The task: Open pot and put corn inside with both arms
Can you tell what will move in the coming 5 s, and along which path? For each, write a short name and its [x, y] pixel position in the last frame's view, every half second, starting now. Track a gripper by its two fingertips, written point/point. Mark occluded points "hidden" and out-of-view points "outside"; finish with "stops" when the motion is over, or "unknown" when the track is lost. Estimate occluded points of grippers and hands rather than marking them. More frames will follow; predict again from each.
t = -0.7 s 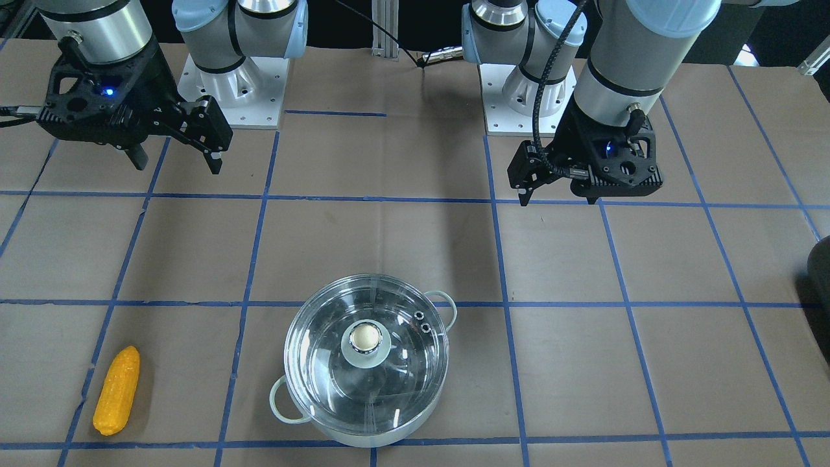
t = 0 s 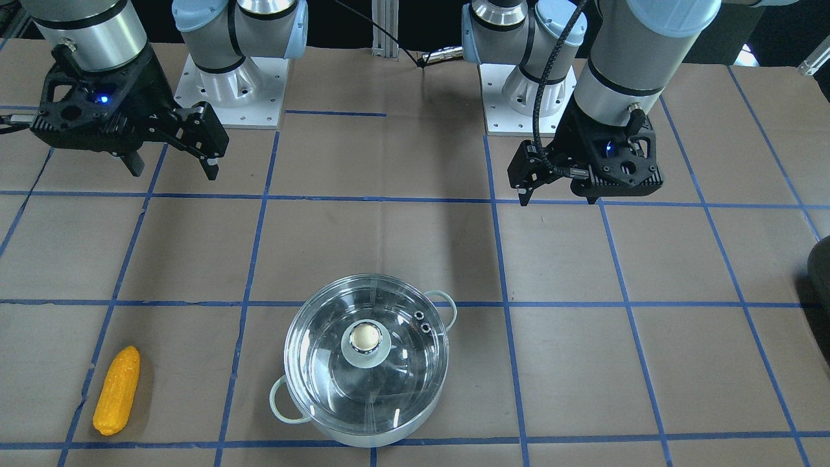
yellow corn cob: [117, 390] [117, 390] [117, 390] [113, 387] [99, 376] [109, 345] [141, 298] [217, 325] [293, 351] [364, 376] [364, 376]
glass pot lid: [367, 350] [367, 350] [367, 350] [367, 350] [367, 350] [388, 347] [428, 341] [478, 358] [528, 375] [575, 392] [575, 392]
robot's left gripper: [584, 201]/[524, 203] [572, 214]/[510, 215] [458, 287]/[393, 286] [407, 339]/[345, 340] [400, 344]/[341, 344] [384, 344]/[352, 344] [457, 331]/[421, 327] [596, 355]/[564, 350] [594, 385]/[567, 380] [610, 385]/[567, 376] [591, 319]/[534, 312]
robot's right gripper: [214, 178]/[145, 174] [172, 248]/[101, 247] [120, 365]/[62, 364] [140, 393]/[92, 393] [126, 394]/[104, 394] [103, 338]/[78, 338] [174, 306]/[148, 305] [345, 348]/[320, 348] [380, 368]/[357, 369] [382, 368]/[350, 368] [384, 343]/[324, 344]

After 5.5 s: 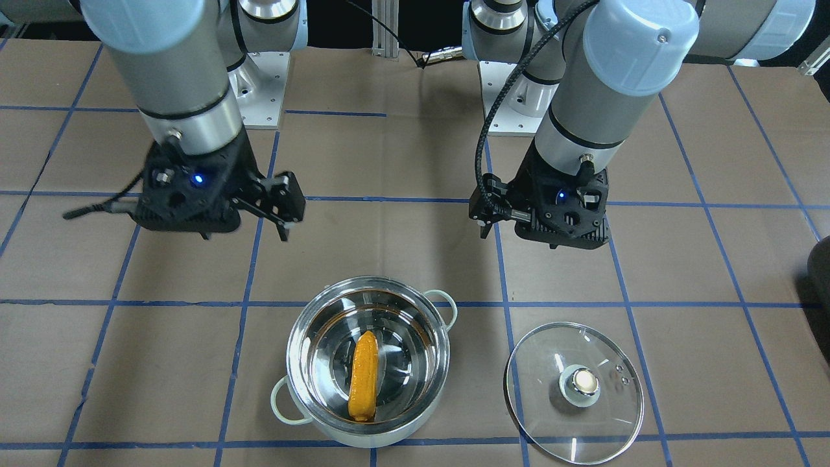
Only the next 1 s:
robot's left gripper: [547, 244]/[485, 235] [569, 224]/[504, 217] [582, 193]/[518, 190]
robot's right gripper: [283, 233]/[214, 231] [233, 152]/[170, 150] [233, 147]/[168, 145]

